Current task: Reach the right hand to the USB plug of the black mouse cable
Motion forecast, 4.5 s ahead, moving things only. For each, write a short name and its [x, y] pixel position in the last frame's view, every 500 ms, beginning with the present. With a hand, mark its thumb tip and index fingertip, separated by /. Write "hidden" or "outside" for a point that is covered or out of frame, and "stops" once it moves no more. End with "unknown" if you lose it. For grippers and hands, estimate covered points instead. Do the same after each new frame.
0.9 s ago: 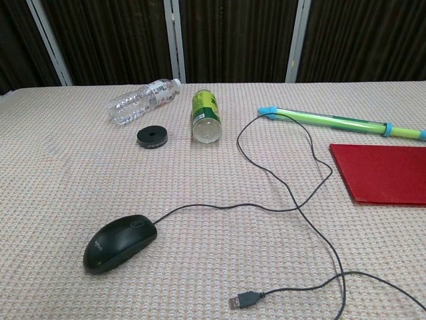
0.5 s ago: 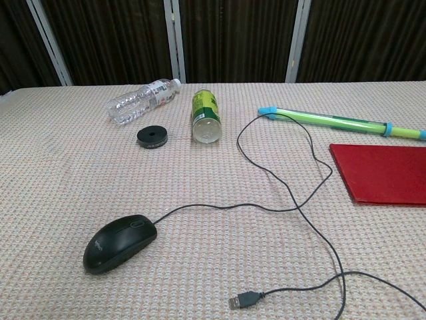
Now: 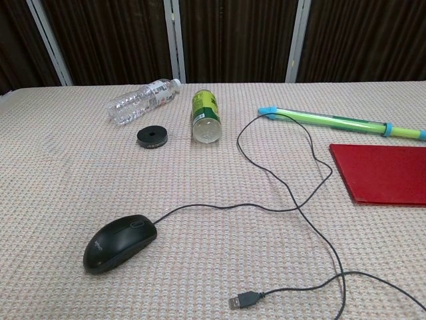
black USB plug of the mouse cable: [246, 300] [246, 300] [246, 300] [246, 300] [246, 300] [246, 300] [246, 300] [249, 297] [251, 228] [277, 125]
right robot hand: outside [425, 190]/[389, 132] [357, 289]/[310, 236] [310, 309]/[273, 262] [283, 311]/[261, 274] [264, 314]/[253, 284] [258, 309]/[255, 291] [258, 303]/[261, 291] [260, 234]/[263, 224] [285, 134]/[293, 128]

